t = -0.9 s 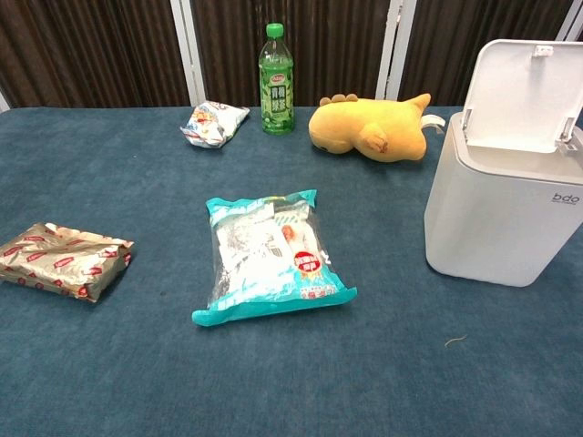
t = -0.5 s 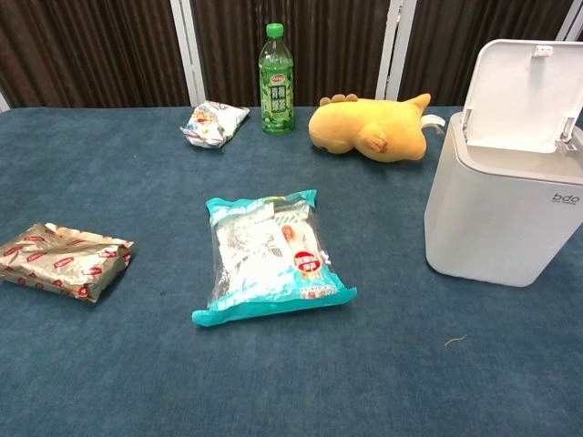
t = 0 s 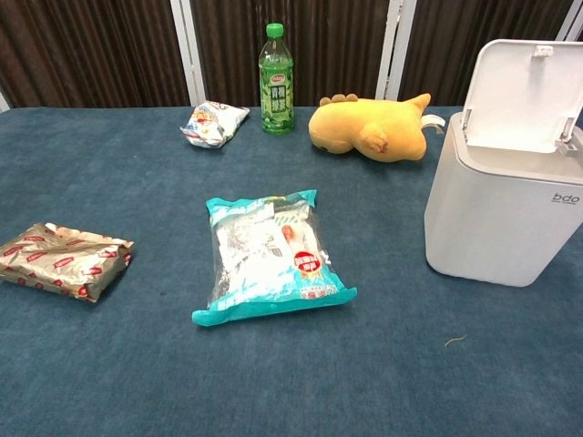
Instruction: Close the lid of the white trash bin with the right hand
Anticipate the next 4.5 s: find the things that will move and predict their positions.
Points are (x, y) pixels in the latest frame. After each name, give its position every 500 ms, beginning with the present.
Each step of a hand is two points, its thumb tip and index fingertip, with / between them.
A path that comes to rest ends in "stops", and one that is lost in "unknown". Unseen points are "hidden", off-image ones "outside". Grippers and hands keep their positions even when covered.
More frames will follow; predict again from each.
white trash bin lid: (525, 96) (525, 96) (525, 96) (525, 97) (527, 102) (526, 118) (522, 141) (519, 147) (527, 148) (522, 150)
right robot hand: outside (558, 75)/(507, 31) (543, 66)/(500, 20) (550, 80)/(516, 30) (570, 107)/(526, 56) (581, 147)/(541, 98) (581, 190)/(555, 146) (581, 202)/(550, 160) (581, 184)/(553, 142) outside

